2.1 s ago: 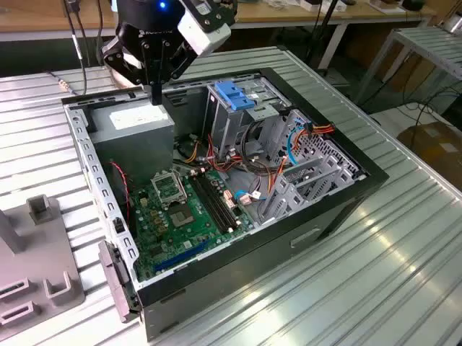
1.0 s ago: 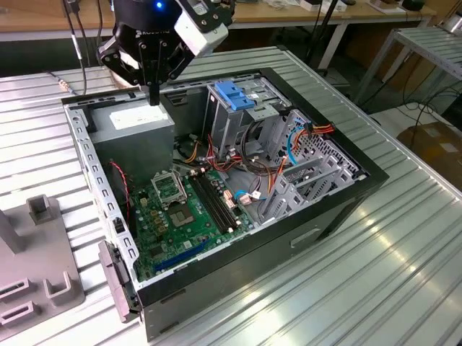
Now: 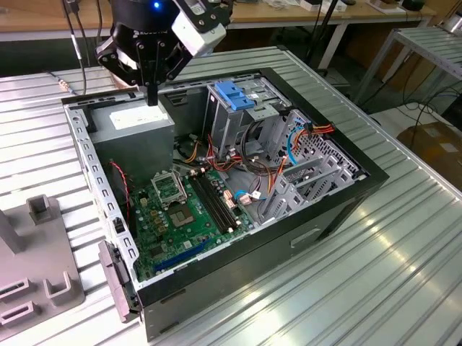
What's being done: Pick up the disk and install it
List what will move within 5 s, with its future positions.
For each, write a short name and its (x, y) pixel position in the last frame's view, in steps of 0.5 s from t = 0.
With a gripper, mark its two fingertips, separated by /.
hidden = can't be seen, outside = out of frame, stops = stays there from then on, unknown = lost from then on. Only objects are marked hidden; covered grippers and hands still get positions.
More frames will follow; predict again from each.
gripper: (152, 104)/(151, 104) (151, 104)/(151, 104) (150, 105)/(150, 105) (149, 105)/(149, 105) (147, 105)/(147, 105) (146, 105)/(146, 105) (145, 106)/(145, 106) (142, 106)/(142, 106) (137, 107)/(137, 107) (131, 109)/(131, 109) (130, 109)/(130, 109)

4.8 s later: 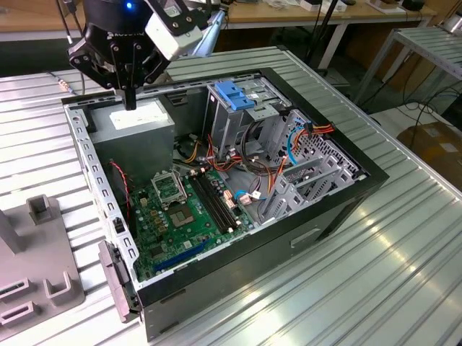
gripper: (130, 109)/(130, 109) (129, 109)/(129, 109) (127, 109)/(127, 110) (125, 110)/(125, 110) (122, 110)/(122, 111) (120, 111)/(120, 111) (118, 111)/(118, 111) (116, 112)/(115, 112) (113, 112)/(113, 112) (112, 113)/(112, 113) (110, 113)/(109, 113)

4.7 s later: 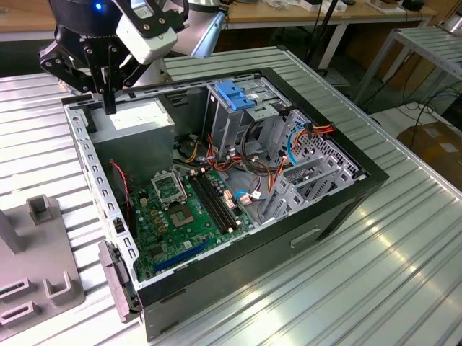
gripper: (111, 113)/(111, 113) (109, 113)/(109, 113) (107, 114)/(107, 114) (106, 114)/(106, 114) (104, 114)/(104, 114) (102, 115)/(102, 115) (101, 115)/(100, 115) (99, 116)/(99, 116) (96, 116)/(96, 116) (94, 117)/(94, 117) (92, 117)/(91, 117)

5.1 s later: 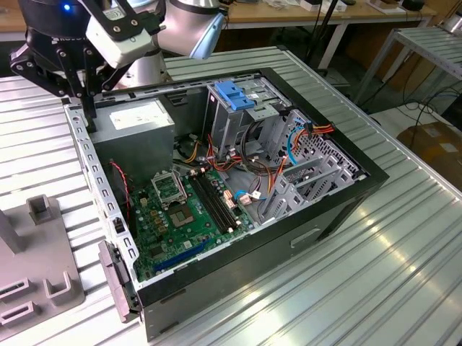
gripper: (91, 117)/(91, 117) (88, 118)/(88, 118) (85, 119)/(85, 119) (84, 119)/(83, 119) (82, 119)/(82, 119) (81, 120)/(81, 120) (79, 120)/(79, 120) (78, 120)/(78, 120) (76, 120)/(76, 120) stops

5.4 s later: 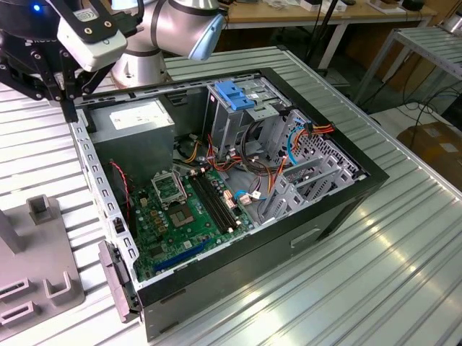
gripper: (72, 121)/(72, 121) (70, 122)/(70, 122) (68, 122)/(67, 122) (65, 123)/(65, 123) (63, 123)/(63, 123) (60, 124)/(60, 124) (56, 125)/(56, 125) (46, 127)/(46, 127) (33, 128)/(33, 128) (24, 128)/(24, 128) (16, 129)/(16, 129)

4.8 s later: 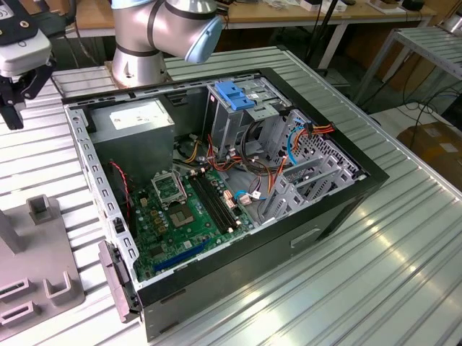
gripper: (19, 129)/(19, 129) (13, 130)/(12, 130) (7, 131)/(7, 131) (0, 132)/(0, 132) outside outside outside outside outside outside outside

